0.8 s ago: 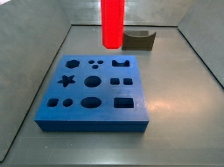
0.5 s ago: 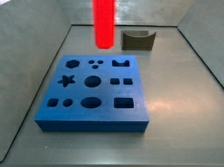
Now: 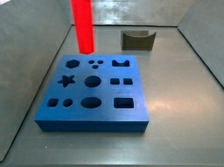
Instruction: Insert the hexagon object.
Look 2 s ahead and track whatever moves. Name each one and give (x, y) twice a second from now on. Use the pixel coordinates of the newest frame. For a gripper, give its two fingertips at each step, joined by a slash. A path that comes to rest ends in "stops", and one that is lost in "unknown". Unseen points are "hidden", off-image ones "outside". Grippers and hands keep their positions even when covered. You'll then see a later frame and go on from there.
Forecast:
red hexagonal peg: (84, 24) (67, 34) (65, 36) (66, 38) (65, 40)
robot gripper: outside (56, 21)/(69, 27) (58, 21)/(70, 27) (59, 23)/(71, 29) (59, 26)/(71, 32)

